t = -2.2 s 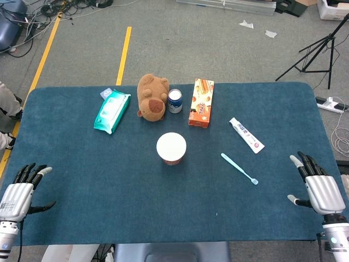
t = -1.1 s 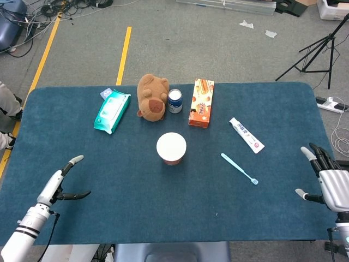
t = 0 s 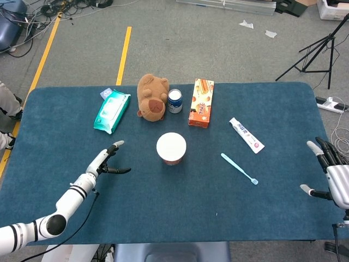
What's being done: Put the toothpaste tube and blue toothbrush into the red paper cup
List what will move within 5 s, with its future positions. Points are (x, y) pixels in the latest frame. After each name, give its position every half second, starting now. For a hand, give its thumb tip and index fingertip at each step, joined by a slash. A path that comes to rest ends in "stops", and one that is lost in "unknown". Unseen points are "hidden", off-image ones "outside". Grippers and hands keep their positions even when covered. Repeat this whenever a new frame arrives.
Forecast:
red paper cup: (171, 148) (171, 148) (171, 148) (171, 148) (176, 149) (184, 151) (193, 153) (198, 153) (200, 154) (202, 154) (205, 156)
left robot hand: (131, 169)/(124, 142) (144, 165)/(137, 139) (155, 169)/(149, 143) (163, 173)/(158, 146) (170, 176)/(164, 148) (176, 181)/(172, 152) (185, 186)/(181, 157) (188, 188)/(184, 159) (188, 186)/(184, 157) (190, 186)/(186, 157) (194, 191)/(191, 160)

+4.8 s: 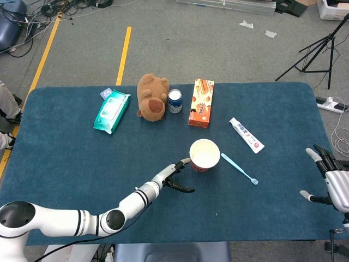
left robot hand: (195, 190)/(191, 159) (193, 193)/(191, 162) (163, 184)/(161, 147) (122, 183)/(120, 144) (92, 182)/(88, 143) (75, 184)/(70, 145) (67, 187)/(62, 148) (64, 188)/(58, 149) (61, 189)/(55, 150) stops
right robot hand: (300, 192)/(306, 148) (300, 191)/(307, 148) (294, 186)/(299, 143) (281, 174)/(288, 133) (268, 162)/(276, 124) (260, 152)/(266, 114) (252, 144)/(259, 108) (243, 139)/(252, 105) (236, 136)/(246, 104) (238, 136)/(247, 106) (244, 137)/(255, 108)

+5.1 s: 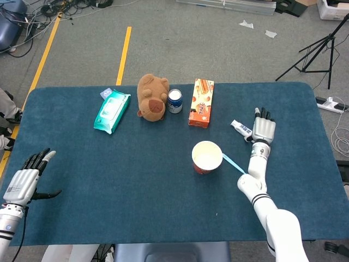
right robot hand: (245, 138)/(257, 108) (263, 136)/(275, 105) (251, 134)/(260, 106) (239, 133)/(244, 111) (237, 133)/(240, 116) (239, 135)/(241, 121) (239, 135)/(242, 122) (240, 135)/(243, 124) (240, 135)/(243, 124) (239, 135)/(242, 124) (238, 133)/(241, 122)

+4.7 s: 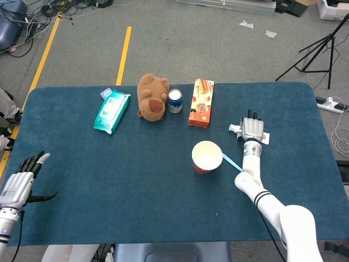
white toothpaste tube: (250, 133) (244, 129) (244, 130) (243, 127) (231, 126) (225, 133) (218, 140) (213, 148) (213, 151) (214, 154) (213, 156)
left robot hand: (57, 192)/(50, 154) (60, 192)/(53, 153) (61, 192)/(56, 153) stops
right robot hand: (238, 134)/(241, 124) (238, 132)/(240, 121) (242, 133)/(245, 119) (242, 133)/(245, 117) (233, 133)/(234, 117) (227, 140)/(226, 125) (221, 147)/(219, 132) (216, 154)/(214, 138) (216, 157)/(214, 142) (217, 158)/(215, 144) (215, 160)/(213, 147)

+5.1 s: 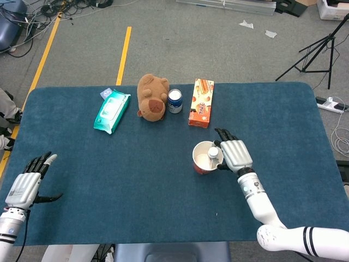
white toothpaste tube: (213, 156) (210, 157) (207, 159) (202, 159) (201, 159) stops
right robot hand: (214, 161)/(213, 147) (212, 162)/(210, 150) (210, 163)/(208, 152) (206, 163)/(205, 153) (205, 163)/(203, 153) (212, 163)/(210, 149) (230, 163)/(230, 137) (242, 167)/(243, 136) (243, 170)/(245, 140) (241, 172)/(243, 143) (238, 172)/(240, 144)

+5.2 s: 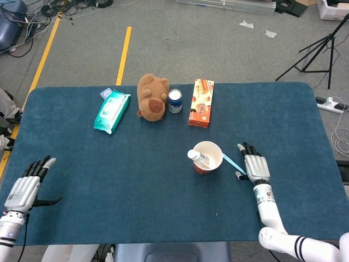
right robot hand: (236, 172)/(238, 144) (238, 172)/(238, 144) (241, 169)/(242, 141) (243, 165)/(245, 137) (239, 168)/(239, 143) (234, 174)/(231, 158) (231, 175)/(228, 163) (229, 174)/(227, 165) (228, 173)/(226, 166) (228, 173)/(227, 167) (228, 174)/(227, 168)

